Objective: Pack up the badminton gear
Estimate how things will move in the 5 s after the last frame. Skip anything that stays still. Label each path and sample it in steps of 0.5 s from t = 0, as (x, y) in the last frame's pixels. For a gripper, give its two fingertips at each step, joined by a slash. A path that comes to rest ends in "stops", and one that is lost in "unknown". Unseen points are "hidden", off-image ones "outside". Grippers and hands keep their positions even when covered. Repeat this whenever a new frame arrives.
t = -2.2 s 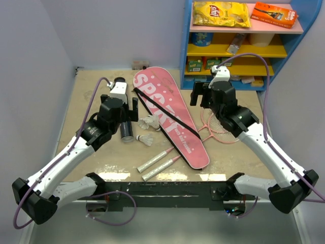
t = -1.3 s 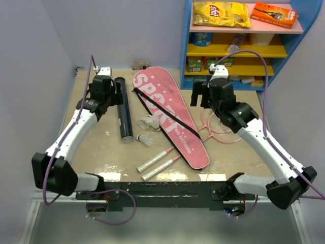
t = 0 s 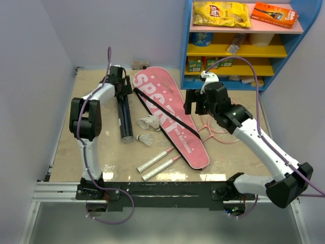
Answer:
black shuttlecock tube: (124, 110) (124, 110) (123, 111) (123, 112) (129, 111) (139, 138) (140, 149) (141, 157) stops
clear tube lid: hidden hidden hidden hidden (137, 73) (164, 107) (170, 125) (174, 137) stops
robot's left gripper: (113, 95)/(128, 92) (114, 95)/(127, 92) (116, 93)/(127, 91) (117, 94)/(128, 93) (127, 85)/(139, 87) (152, 118)/(160, 128) (155, 135)/(159, 148) (160, 143)/(163, 156) stops
robot's right gripper: (185, 106)/(203, 103) (184, 109)/(202, 107) (182, 111)/(200, 109) (181, 113)/(199, 110) (188, 116)/(205, 112) (190, 128)/(204, 121) (185, 139)/(192, 130) (177, 133)/(181, 127) (172, 138)/(175, 134) (170, 139)/(171, 138) (171, 138)/(171, 138)

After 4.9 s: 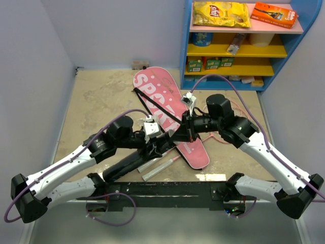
black shuttlecock tube: (141, 156) (142, 156) (142, 156) (142, 156) (142, 155) (141, 155) (141, 155) (140, 154) (134, 149) (121, 142) (118, 142)
clear tube lid: (173, 137) (173, 135) (189, 109) (218, 102) (229, 118) (230, 124) (229, 127) (229, 129) (229, 129) (229, 129) hidden
robot's left gripper: (159, 141)/(162, 155) (159, 140)/(162, 155) (158, 142)/(161, 157) (157, 141)/(160, 156) (157, 140)/(159, 155) (156, 140)/(159, 155) (155, 139)/(159, 154) (155, 138)/(159, 152) (147, 129)/(156, 140) (121, 115)/(135, 120) (112, 116)/(126, 119)
robot's right gripper: (170, 139)/(170, 139) (171, 131)/(171, 131) (187, 102)/(187, 102) (223, 97)/(223, 97) (236, 110)/(236, 110) (231, 120)/(231, 120) (227, 123)/(229, 124) (220, 117)/(226, 120) (187, 108)/(195, 109) (164, 114)/(172, 110) (149, 121)/(156, 114)

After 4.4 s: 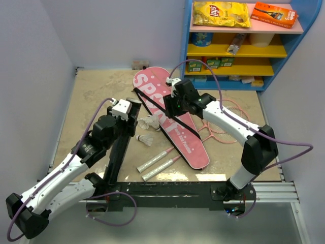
black shuttlecock tube: (121, 142) (118, 142) (116, 142) (115, 142) (115, 142) (116, 142) (126, 142) (139, 154) (140, 156) stops
white shuttlecock: (154, 123) (154, 123) (154, 123) (154, 123) (154, 123) (157, 122) (174, 113) (188, 119) (182, 129) (175, 138) (172, 141)
robot's left gripper: (123, 116)/(137, 121) (112, 117)/(127, 119) (110, 116)/(125, 118) (110, 116)/(125, 118) (110, 116)/(125, 118) (111, 116)/(126, 118) (131, 118)/(143, 125) (158, 139)/(162, 151) (160, 144)/(162, 158) (160, 145)/(161, 159) (159, 146)/(160, 160)
robot's right gripper: (166, 115)/(175, 111) (150, 121)/(157, 113) (147, 123)/(154, 115) (148, 127)/(154, 119) (154, 126)/(158, 122) (160, 126)/(160, 126) (172, 116)/(172, 116) (190, 123)/(190, 123) (185, 138)/(185, 138) (175, 142)/(175, 142) (162, 148)/(162, 148)

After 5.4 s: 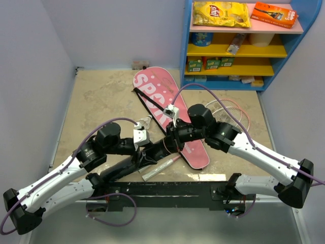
black shuttlecock tube: (138, 159) (141, 158) (141, 157) (133, 152) (125, 147) (118, 143) (119, 143) (120, 143) (125, 143) (137, 147) (139, 152)
white shuttlecock: hidden hidden hidden hidden hidden (145, 139) (145, 139) (148, 137) (160, 124) (186, 119) (182, 127)
robot's left gripper: (156, 148)/(158, 162) (158, 145)/(159, 161) (158, 144)/(160, 159) (146, 130)/(155, 142) (122, 117)/(135, 122) (117, 117)/(130, 120) (117, 117)/(131, 120) (118, 117)/(132, 120) (130, 118)/(141, 125) (153, 131)/(159, 143) (161, 145)/(163, 159)
robot's right gripper: (158, 152)/(158, 151) (163, 146)/(167, 141) (164, 118)/(172, 113) (162, 104)/(173, 102) (161, 121)/(171, 123) (145, 134)/(154, 136) (141, 137)/(148, 139) (143, 136)/(143, 136) (157, 124)/(157, 124) (189, 118)/(189, 118) (187, 132)/(187, 132)

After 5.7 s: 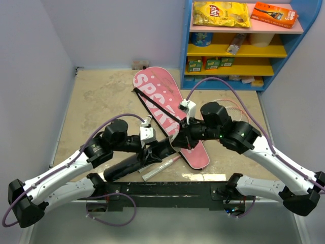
black shuttlecock tube: (141, 159) (139, 159) (138, 160) (141, 159) (142, 159) (141, 159) (137, 160) (137, 159) (141, 157) (134, 150) (118, 143)
white shuttlecock: (175, 140) hidden hidden (169, 146) (170, 147) (169, 147) hidden hidden hidden hidden hidden
robot's left gripper: (161, 146)/(162, 160) (158, 148)/(159, 162) (156, 149)/(157, 163) (159, 145)/(160, 160) (160, 147)/(160, 162) (159, 147)/(160, 162) (156, 149)/(157, 163) (152, 149)/(154, 164) (158, 142)/(160, 158) (148, 131)/(155, 143) (117, 116)/(130, 120)
robot's right gripper: (172, 143)/(172, 143) (159, 151)/(159, 151) (161, 151)/(166, 146) (166, 144)/(173, 137) (172, 135)/(177, 131) (171, 141)/(171, 141) (157, 153)/(157, 153) (156, 154)/(157, 153) (164, 135)/(168, 132) (169, 111)/(177, 109) (159, 118)/(168, 114)

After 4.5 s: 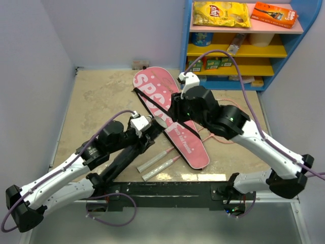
black shuttlecock tube: (134, 150) (117, 142) (112, 141) (113, 141) (115, 141) (124, 142) (132, 147) (140, 158) (142, 162) (141, 162) (137, 161)
white shuttlecock: hidden (145, 123) hidden hidden hidden hidden (181, 116) (186, 139) (181, 150) (173, 150) hidden
robot's left gripper: (146, 130)/(154, 141) (115, 116)/(129, 119) (107, 116)/(121, 117) (107, 116)/(122, 117) (109, 116)/(123, 117) (119, 115)/(131, 119) (148, 127)/(154, 138) (161, 149)/(161, 163) (161, 152)/(159, 167) (160, 151)/(159, 166) (155, 150)/(156, 164)
robot's right gripper: (169, 110)/(177, 108) (158, 119)/(167, 115) (146, 129)/(155, 123) (145, 124)/(153, 118) (150, 117)/(150, 117) (164, 108)/(164, 108) (190, 108)/(190, 108) (190, 135)/(190, 135) (181, 150)/(181, 150) (167, 150)/(167, 150) (160, 153)/(162, 152)

